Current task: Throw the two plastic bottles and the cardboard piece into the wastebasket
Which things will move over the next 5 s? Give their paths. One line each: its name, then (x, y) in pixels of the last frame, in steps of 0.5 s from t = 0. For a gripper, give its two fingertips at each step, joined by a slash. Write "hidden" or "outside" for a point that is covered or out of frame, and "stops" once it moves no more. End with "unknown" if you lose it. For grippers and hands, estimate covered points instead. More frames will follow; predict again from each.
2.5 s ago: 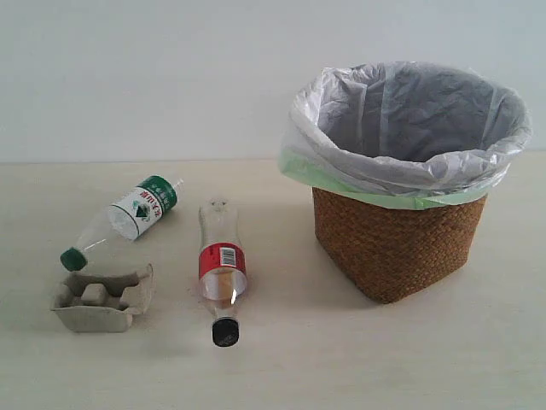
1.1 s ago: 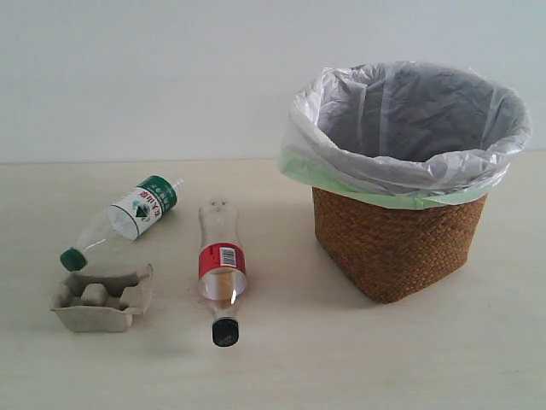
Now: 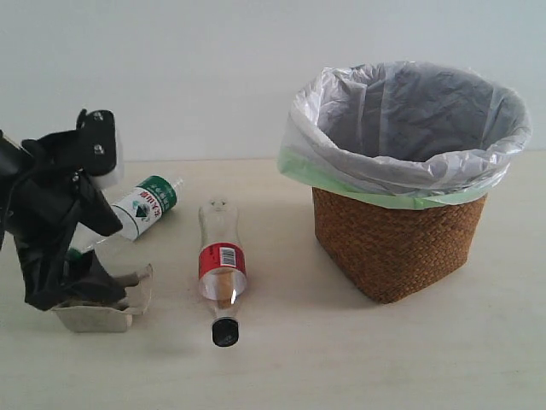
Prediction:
grey cardboard tray piece: (103, 300) (103, 300) (103, 300) (89, 249) (78, 209) hidden hidden hidden (394, 116) hidden hidden
black robot gripper: (123, 296)/(119, 229) (106, 317)/(116, 250) (124, 330)/(131, 275) (112, 288)/(122, 244) (102, 255)/(114, 219) outside outside outside outside (257, 42)/(337, 49) (84, 108)/(163, 111)

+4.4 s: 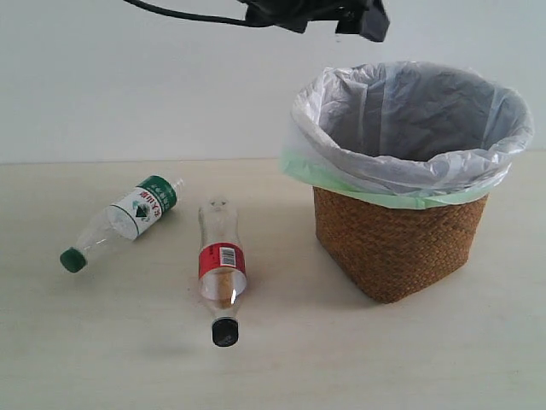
green-label plastic bottle: (125, 220) (125, 220) (125, 220) (125, 220) (125, 220) hidden hidden hidden (304, 10) (367, 122) hidden
black robot gripper: (300, 31)/(379, 40) (86, 88)/(168, 86) (77, 189)/(141, 211) (101, 205)/(155, 226) (115, 215)/(163, 236) outside outside outside outside outside outside

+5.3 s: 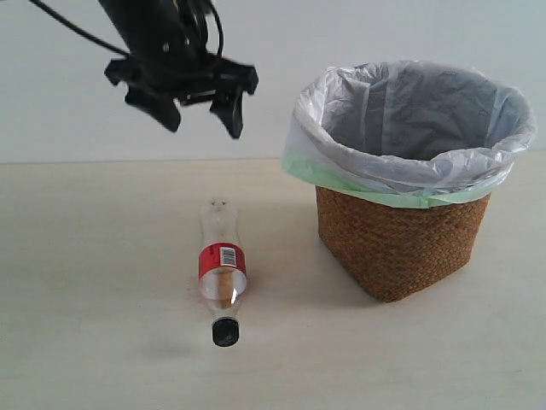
red-label plastic bottle: (222, 267) (211, 269) (199, 270) (121, 214) (22, 119) (260, 44) (376, 88) (442, 161) stops
black robot gripper: (174, 131)/(235, 138) (174, 180)/(230, 185) (173, 229)/(224, 233) (103, 195)/(152, 205) (14, 99)/(52, 106) outside outside outside outside outside outside

